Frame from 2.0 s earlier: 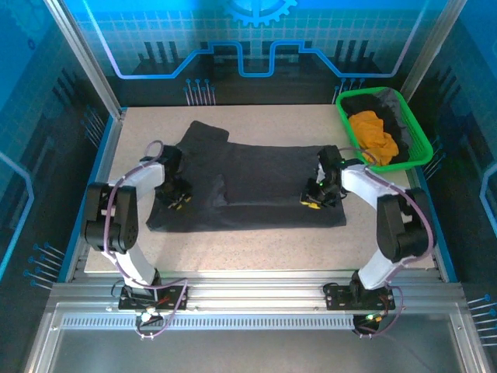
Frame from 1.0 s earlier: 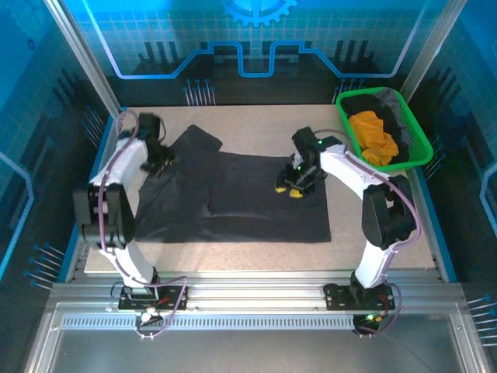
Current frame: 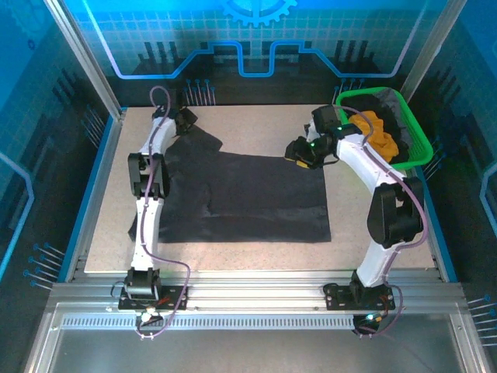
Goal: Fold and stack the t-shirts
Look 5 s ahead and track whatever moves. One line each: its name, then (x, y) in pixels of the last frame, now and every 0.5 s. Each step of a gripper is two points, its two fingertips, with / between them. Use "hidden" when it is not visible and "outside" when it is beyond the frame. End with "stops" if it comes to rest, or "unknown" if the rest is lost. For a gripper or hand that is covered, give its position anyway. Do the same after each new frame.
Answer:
dark grey t-shirt: (229, 194) (229, 194) (229, 195) (229, 195) (229, 194) (229, 196) (231, 205) (231, 213) stops
robot's left gripper: (184, 129)/(192, 121) (190, 137)/(193, 135) (195, 140)/(196, 140) (200, 138)/(200, 137) (194, 135)/(194, 135) (179, 140)/(179, 139) (158, 183)/(158, 183) (154, 222)/(154, 222) (150, 230)/(150, 230) stops
robot's right gripper: (287, 158)/(297, 163) (287, 156)/(297, 161) (305, 156)/(314, 160) (313, 155)/(321, 159) (318, 157)/(318, 157) (320, 148)/(320, 149) (321, 168)/(321, 168) (326, 188)/(326, 188) (326, 187)/(327, 187) (327, 195)/(333, 197) (313, 200)/(315, 201)

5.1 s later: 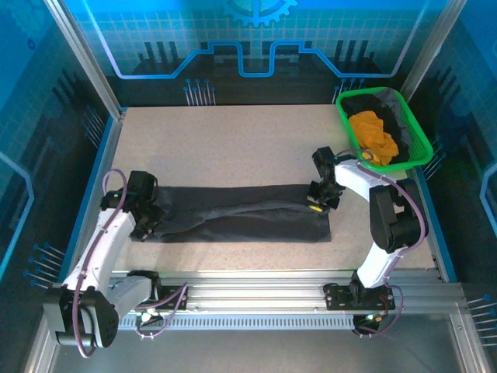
dark grey t-shirt: (231, 214) (231, 214) (230, 216) (231, 211) (238, 183) stops
robot's left gripper: (151, 228)/(153, 227) (153, 225)/(157, 220) (149, 202)/(158, 191) (160, 192)/(164, 186) (156, 173)/(162, 162) (157, 174)/(162, 168) (152, 174)/(155, 169) (175, 163)/(182, 155) (192, 184)/(199, 179) (196, 189)/(198, 187) (210, 195)/(210, 194)
robot's right gripper: (314, 208)/(316, 208) (313, 206)/(313, 207) (311, 200)/(314, 201) (315, 189)/(317, 190) (313, 156)/(317, 158) (303, 162)/(308, 164) (309, 167)/(314, 169) (288, 147)/(300, 149) (262, 154)/(273, 157) stops

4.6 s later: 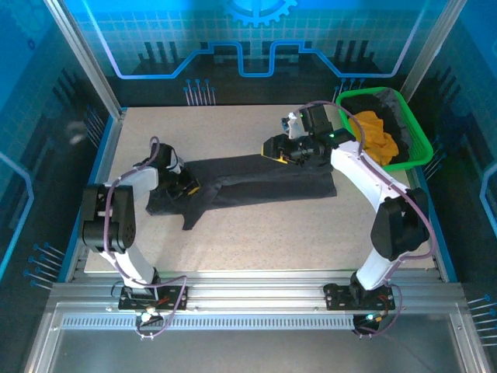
robot's left gripper: (198, 188)/(198, 188) (214, 200)/(214, 200) (221, 219)/(229, 213) (176, 205)/(184, 196) (168, 207)/(176, 199) (170, 201)/(176, 196) (172, 200)/(174, 198) (170, 188)/(171, 188) (168, 169)/(168, 169) (166, 163)/(166, 163) (167, 167)/(168, 167)
robot's right gripper: (262, 153)/(272, 157) (263, 155)/(273, 159) (264, 161)/(274, 165) (266, 169)/(275, 172) (266, 172)/(275, 176) (259, 171)/(268, 174) (258, 169)/(268, 173) (257, 167)/(266, 171) (257, 168)/(266, 171) (259, 173)/(269, 176) (262, 178)/(272, 182)

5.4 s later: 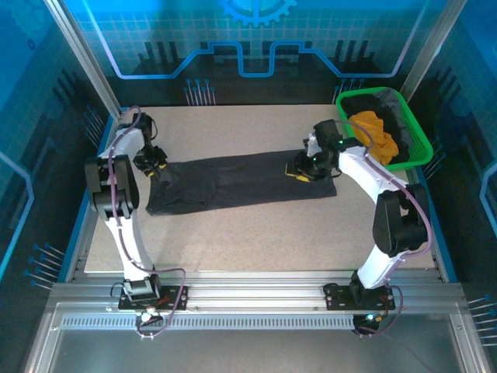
dark grey t-shirt: (239, 182) (240, 182) (251, 177) (261, 179) (263, 180) (263, 180) (262, 180) (259, 179) (257, 166) (257, 155) (256, 153)
robot's left gripper: (152, 173)/(160, 168) (192, 184)/(197, 179) (204, 160)/(209, 154) (251, 134)/(257, 126) (246, 138)/(253, 129) (239, 242)/(250, 236) (246, 258)/(257, 253) (234, 257)/(235, 257) (237, 193)/(237, 193) (234, 162)/(234, 162) (228, 162)/(236, 152)
robot's right gripper: (287, 173)/(297, 177) (305, 164)/(312, 165) (311, 195)/(320, 195) (274, 232)/(284, 233) (288, 209)/(302, 215) (299, 237)/(312, 240) (301, 243)/(301, 243) (294, 246)/(295, 246) (284, 195)/(284, 195) (279, 161)/(279, 161) (273, 150)/(286, 158)

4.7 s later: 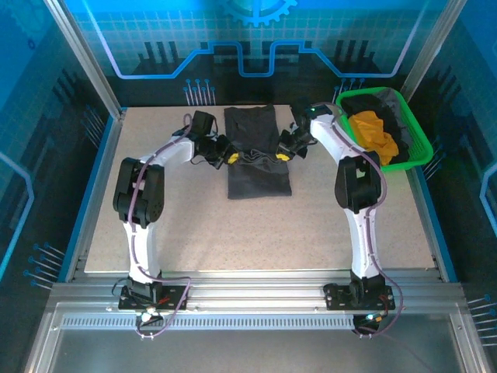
dark grey t-shirt: (256, 153) (256, 153) (256, 153) (256, 153) (253, 145) (252, 167) (252, 183) (251, 175) stops
robot's left gripper: (236, 157)/(236, 157) (221, 168)/(229, 156) (232, 206)/(238, 193) (238, 194)/(238, 193) (232, 173)/(232, 173) (226, 242)/(227, 242) (223, 197)/(223, 197) (224, 150)/(227, 142) (240, 169)/(245, 155) (268, 204)/(270, 186) (270, 199)/(272, 187)
robot's right gripper: (279, 158)/(280, 158) (284, 149)/(298, 158) (285, 188)/(297, 196) (281, 188)/(284, 190) (282, 169)/(283, 170) (285, 235)/(286, 235) (281, 193)/(282, 194) (266, 142)/(274, 149) (284, 139)/(297, 149) (296, 172)/(308, 182) (300, 172)/(311, 183)

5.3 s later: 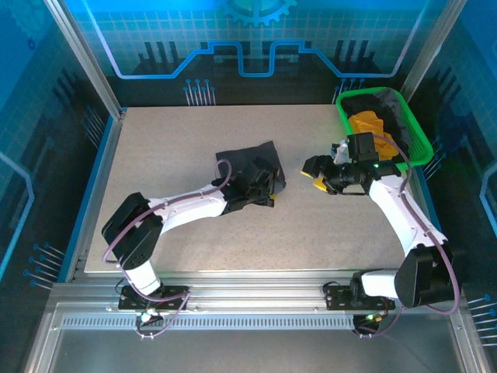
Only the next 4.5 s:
dark grey t-shirt: (250, 173) (249, 172) (213, 160) (172, 138) (163, 133) stops
robot's left gripper: (273, 194)/(276, 175) (282, 192)/(284, 179) (247, 178)/(247, 175) (187, 153)/(189, 150) (184, 159)/(196, 140) (159, 141)/(177, 119) (138, 208)/(166, 200) (144, 185)/(169, 177) (153, 194)/(178, 189) (157, 172)/(183, 169)
robot's right gripper: (302, 171)/(313, 182) (303, 162)/(314, 173) (305, 160)/(315, 172) (301, 157)/(311, 169) (291, 144)/(304, 158) (305, 125)/(324, 140) (321, 189)/(350, 188) (320, 178)/(346, 175) (323, 180)/(349, 178) (323, 175)/(349, 173)

